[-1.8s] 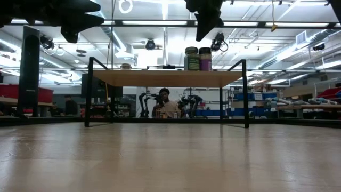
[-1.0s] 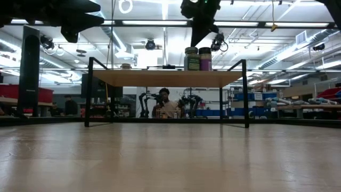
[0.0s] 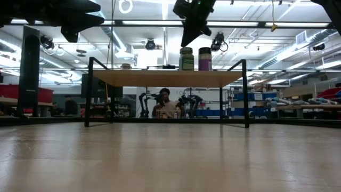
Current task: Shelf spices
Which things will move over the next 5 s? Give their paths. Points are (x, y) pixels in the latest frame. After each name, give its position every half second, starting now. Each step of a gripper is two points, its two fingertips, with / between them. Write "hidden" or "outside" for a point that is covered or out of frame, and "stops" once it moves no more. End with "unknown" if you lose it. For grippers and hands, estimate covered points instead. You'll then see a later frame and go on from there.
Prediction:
green spice jar: (186, 59) (186, 59) (186, 59) (178, 61) stops
robot's left gripper: (103, 19)/(99, 7) (103, 19)/(99, 7) (103, 19)/(99, 7) (103, 19)/(99, 8) (103, 20)/(99, 8) (103, 19)/(100, 8) outside outside (165, 27)/(170, 23) (166, 56)/(170, 51) (174, 62)/(178, 58)
robot's right gripper: (183, 46)/(183, 46) (184, 47)/(184, 47) (185, 47)/(185, 47) (176, 52)/(176, 52) (172, 48)/(172, 48) (174, 38)/(174, 38) outside outside outside outside outside

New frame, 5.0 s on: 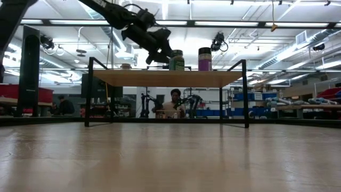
robot's left gripper: (174, 62)/(178, 58) (178, 64)/(181, 59) (179, 63)/(182, 57) (179, 61)/(182, 56) (173, 42)/(176, 36) (166, 50)/(169, 46) (167, 59)/(170, 54) (168, 59)/(171, 54) (168, 55)/(171, 50) stops
robot's right gripper: outside outside outside outside (183, 43)/(183, 43) (173, 20)/(173, 20) (184, 29)/(184, 29) (186, 45)/(186, 45) (184, 43)/(184, 43) (183, 44)/(183, 44) (180, 45)/(180, 45)

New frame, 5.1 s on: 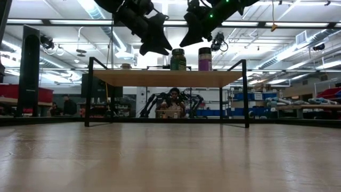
robot's left gripper: (169, 54)/(172, 50) (168, 54)/(172, 50) (168, 55)/(171, 51) (168, 55)/(171, 51) (167, 56)/(171, 52) (167, 56)/(170, 52) (172, 55)/(175, 51) (172, 54)/(175, 50) (180, 42)/(183, 37) (187, 35)/(189, 29) (186, 37)/(189, 31)
robot's right gripper: (180, 45)/(180, 45) (176, 50)/(176, 50) (175, 50)/(175, 50) (175, 49)/(175, 49) (175, 47)/(175, 47) (176, 37)/(176, 37) (184, 41)/(184, 41) (200, 39)/(200, 39) (211, 43)/(211, 43) (209, 45)/(209, 45) (210, 47)/(210, 47)

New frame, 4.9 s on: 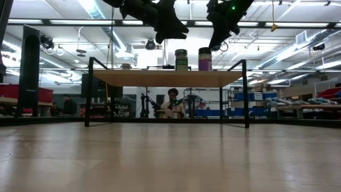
robot's left gripper: (186, 37)/(188, 31) (187, 36)/(189, 30) (187, 36)/(189, 30) (187, 36)/(189, 30) (187, 34)/(189, 28) outside outside (84, 25)/(80, 16) (105, 44)/(103, 38) (97, 24)/(96, 21) (80, 23)/(80, 20)
robot's right gripper: (210, 47)/(210, 47) (210, 48)/(210, 48) (209, 49)/(209, 49) (208, 49)/(208, 49) (205, 43)/(205, 43) outside outside (238, 7)/(238, 7) (223, 50)/(223, 50) (228, 26)/(228, 26) (256, 19)/(256, 19)

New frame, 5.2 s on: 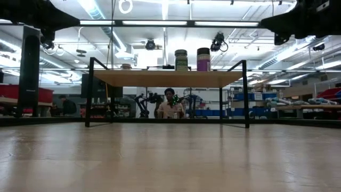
robot's left gripper: (81, 24)/(80, 23) (87, 34)/(87, 34) (94, 57)/(94, 57) (93, 58)/(93, 58) (92, 58)/(92, 58) (93, 55)/(93, 55) (83, 44)/(83, 44) (87, 60)/(87, 60) (93, 69)/(93, 69) (96, 70)/(96, 70) (97, 72)/(97, 72)
robot's right gripper: (261, 23)/(261, 23) (261, 25)/(261, 25) (262, 42)/(262, 42) (260, 59)/(260, 59) (261, 63)/(261, 63) (259, 69)/(259, 69) stops

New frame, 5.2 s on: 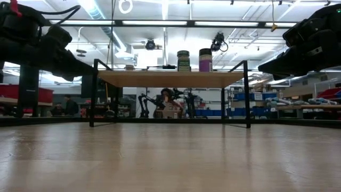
robot's left gripper: (97, 73)/(97, 73) (99, 43)/(99, 43) (95, 59)/(95, 59) (96, 57)/(96, 57) (98, 59)/(98, 59) (97, 68)/(97, 68) (98, 62)/(98, 62) (94, 60)/(94, 60) (93, 58)/(93, 58) (94, 48)/(94, 48) (94, 46)/(94, 46)
robot's right gripper: (259, 70)/(259, 70) (259, 70)/(259, 70) (259, 70)/(259, 70) (261, 69)/(261, 69) (261, 69)/(261, 69) (261, 70)/(261, 70) (260, 63)/(260, 63) (267, 53)/(267, 53) (268, 53)/(268, 53) (268, 51)/(268, 51) (268, 50)/(267, 50)

